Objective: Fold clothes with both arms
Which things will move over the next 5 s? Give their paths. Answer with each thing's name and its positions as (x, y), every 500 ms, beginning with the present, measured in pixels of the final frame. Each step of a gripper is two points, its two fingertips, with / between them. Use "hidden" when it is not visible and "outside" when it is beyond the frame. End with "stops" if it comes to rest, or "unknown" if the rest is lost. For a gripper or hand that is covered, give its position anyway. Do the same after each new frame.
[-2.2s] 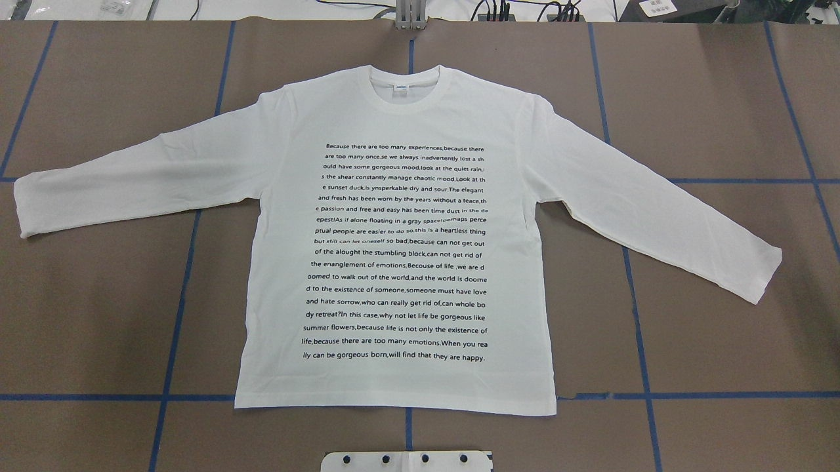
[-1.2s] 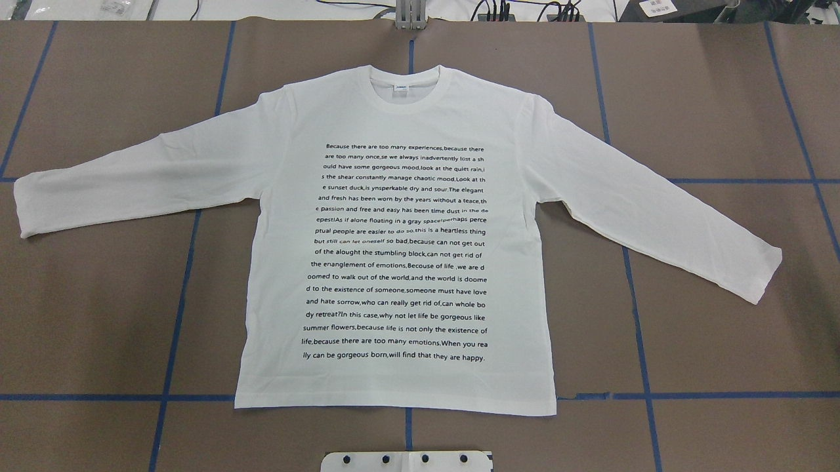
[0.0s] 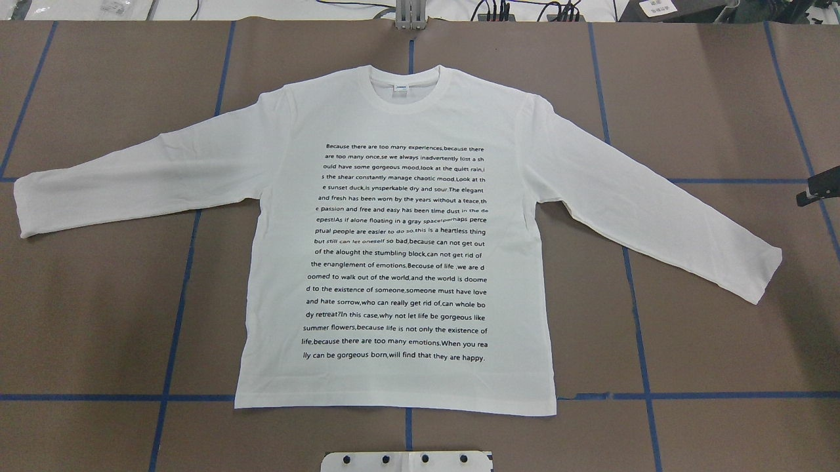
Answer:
white long-sleeved printed shirt: (399, 236) (399, 236) (399, 236) (399, 236) (399, 236) (399, 236) (397, 236) (395, 235) (390, 235) (378, 235) (366, 236)
robot's right gripper: (801, 203)/outside (775, 230)/(817, 241) (763, 246)/(804, 255) (760, 245)/(799, 256) (760, 245)/(796, 256) (762, 247)/(794, 257) (775, 253)/(776, 254) (761, 245)/(762, 245) (678, 180)/(679, 180) (483, 90)/(483, 91) (327, 80)/(328, 80)

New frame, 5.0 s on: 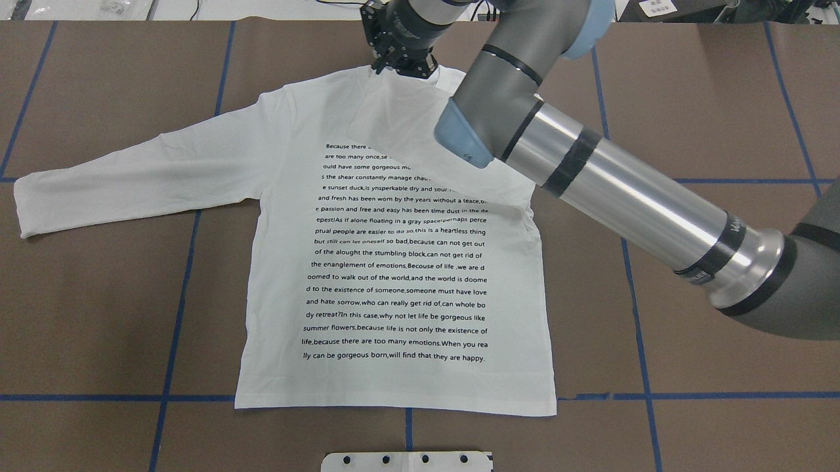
robot's left gripper: outside outside outside outside outside/(27, 171) (10, 178)/(42, 185) (5, 178)/(36, 184) (5, 177)/(37, 183) (7, 179)/(38, 185) (11, 182)/(42, 189) (26, 187)/(34, 188)
robot's right gripper: (335, 76)/(335, 77) (296, 111)/(296, 111) (267, 113)/(291, 136) (303, 83)/(343, 124) (411, 83)/(451, 120) (428, 85)/(469, 122) stops

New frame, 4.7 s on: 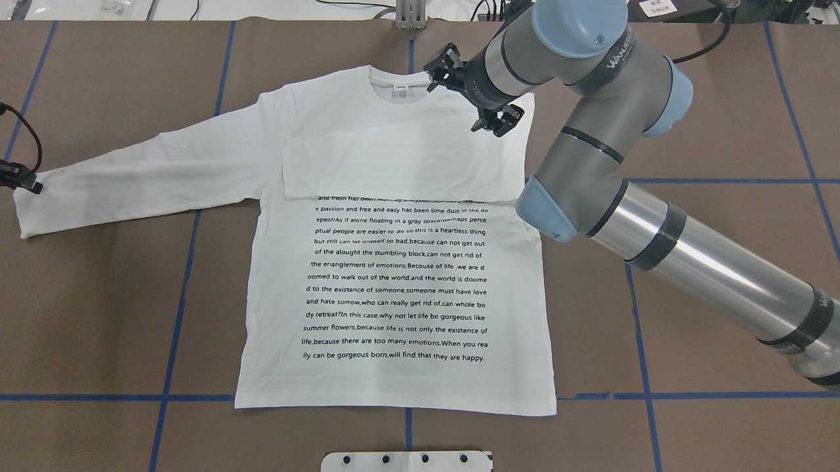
white long-sleeved printed shirt: (362, 237) (363, 238) (369, 239) (383, 242) (396, 244) stops
robot's left gripper: (15, 184)/(40, 190) (35, 185)/(36, 185) (90, 163)/(91, 163) (247, 155)/(248, 155) (421, 159)/(421, 158) (513, 184)/(514, 183) (536, 193)/(537, 193) (516, 196)/(550, 183) (454, 203)/(493, 188) (361, 203)/(401, 193) (321, 208)/(363, 201)
robot's right gripper: (433, 89)/(473, 125) (435, 87)/(474, 123) (496, 77)/(536, 112) (639, 84)/(682, 108) (721, 105)/(765, 122) (725, 109)/(769, 125) (726, 110)/(770, 126) (722, 112)/(766, 128) (644, 154)/(688, 177) (564, 246)/(604, 280) (546, 339)/(581, 376)

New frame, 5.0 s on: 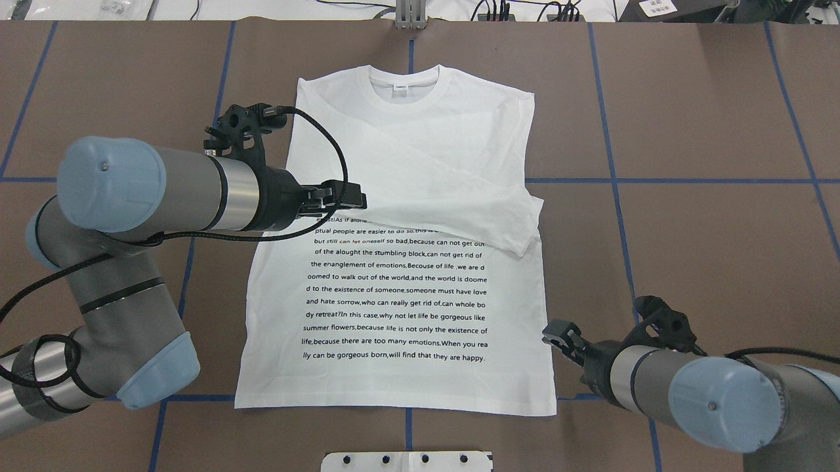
robot's left gripper: (323, 208)/(364, 201) (314, 204)/(356, 196) (310, 205)/(351, 198) (308, 206)/(350, 198) (308, 205)/(349, 198) (304, 207)/(345, 200) (263, 232)/(303, 223) (225, 296)/(268, 285) (224, 333)/(268, 318) (221, 368)/(266, 351) (232, 393)/(275, 378)
robot's right gripper: (547, 334)/(582, 370) (539, 379)/(576, 420) (532, 398)/(569, 436) (530, 402)/(559, 432) (534, 399)/(557, 423) (543, 404)/(544, 406) (547, 394)/(548, 395) (563, 404)/(564, 405) (567, 410)/(568, 410) stops

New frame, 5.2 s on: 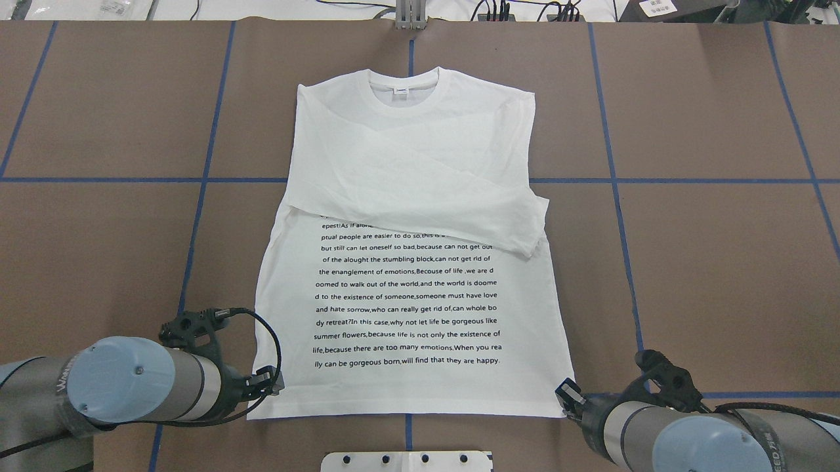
white long-sleeved printed shirt: (411, 250) (411, 250) (411, 250) (411, 250) (411, 250) (412, 254) (417, 268) (417, 266) (414, 233) (412, 210) (411, 191)
robot's left gripper: (234, 402)/(275, 388) (236, 414)/(274, 401) (240, 421)/(274, 409) (243, 421)/(271, 412) (256, 417)/(256, 417) (261, 420)/(261, 420) (273, 455)/(274, 455) (275, 439)/(276, 439) (277, 309)/(278, 309) (283, 198)/(284, 198) (287, 138)/(287, 138)
robot's right gripper: (568, 409)/(569, 410) (567, 409)/(568, 409) (568, 406)/(568, 407) (568, 405)/(569, 406) (568, 404)/(569, 405) (571, 405)/(572, 406) (579, 421)/(579, 422) (593, 390)/(594, 390) (552, 272)/(553, 272) (544, 173)/(545, 174) (527, 112)/(528, 113)

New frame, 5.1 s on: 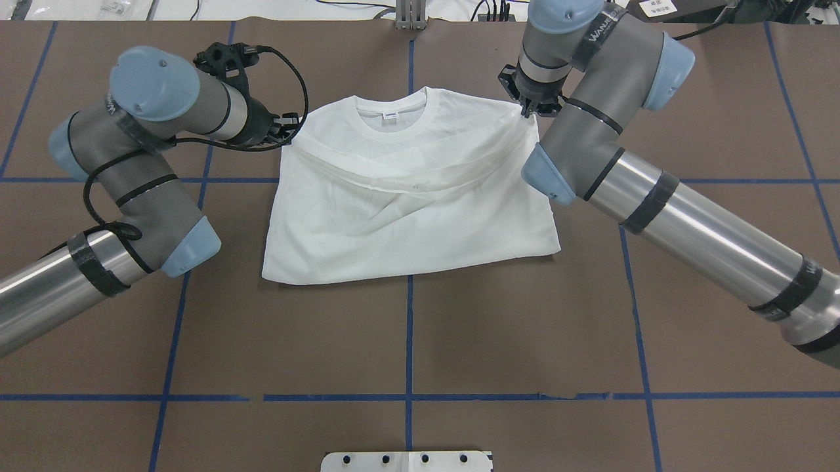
white long-sleeved printed shirt: (411, 187) (410, 180) (409, 175) (409, 175) (408, 175) (408, 176) (408, 176) (408, 177) (418, 188) (454, 227) (486, 274)
robot's left gripper: (285, 131)/(285, 131) (272, 103)/(272, 103) (273, 97)/(273, 97) (264, 94)/(281, 91) (237, 104)/(281, 96) (228, 109)/(271, 101) (224, 109)/(268, 101) (222, 108)/(265, 101) (222, 111)/(265, 103) (234, 123)/(277, 114) (262, 154)/(301, 141)
robot's right gripper: (528, 106)/(529, 107) (538, 93)/(539, 93) (534, 97)/(535, 97) (527, 89)/(541, 99) (531, 130)/(567, 162) (527, 197)/(559, 229) (536, 213)/(558, 235) (540, 223)/(548, 231) (555, 249)/(556, 250) (585, 365)/(586, 366) outside

